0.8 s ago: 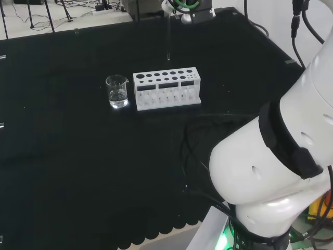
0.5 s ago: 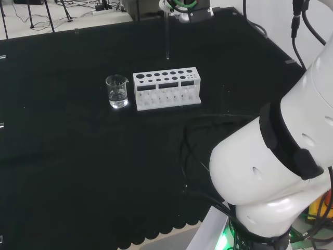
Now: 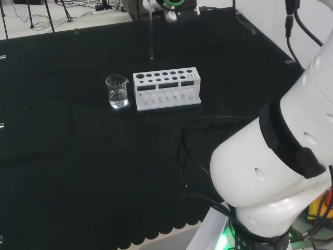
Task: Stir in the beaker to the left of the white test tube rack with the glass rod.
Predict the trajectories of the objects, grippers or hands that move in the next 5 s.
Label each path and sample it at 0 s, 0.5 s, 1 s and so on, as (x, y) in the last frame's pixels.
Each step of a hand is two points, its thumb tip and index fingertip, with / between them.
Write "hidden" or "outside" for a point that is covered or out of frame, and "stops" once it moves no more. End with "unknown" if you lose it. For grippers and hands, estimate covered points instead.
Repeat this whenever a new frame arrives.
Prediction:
glass stirring rod: (151, 28) (122, 35) (113, 42) (113, 50) (113, 57) (112, 65) (108, 69) (113, 69) (122, 68) (113, 71) (113, 69)
white robot hand: (150, 4)/(149, 8) (120, 9)/(120, 15) (110, 17)/(110, 22) (110, 25)/(110, 30) (109, 33)/(110, 38) (109, 41)/(109, 46) (105, 46)/(105, 51) (111, 47)/(111, 52) (122, 46)/(122, 52) (111, 50)/(111, 56) (110, 47)/(110, 53)

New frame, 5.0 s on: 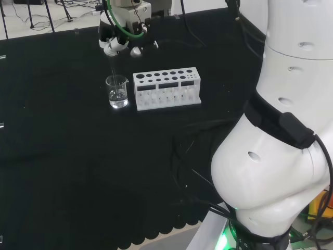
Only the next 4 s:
glass stirring rod: (113, 69) (118, 65) (116, 67) (110, 69) (117, 63) (119, 66) (118, 67) (116, 65) (119, 64)
white robot hand: (110, 47)/(110, 53) (115, 43)/(116, 49) (113, 45)/(114, 50) (107, 46)/(107, 51) (114, 40)/(115, 45) (117, 44)/(118, 49) (116, 45)/(116, 50) (113, 42)/(113, 48) (116, 41)/(116, 47)

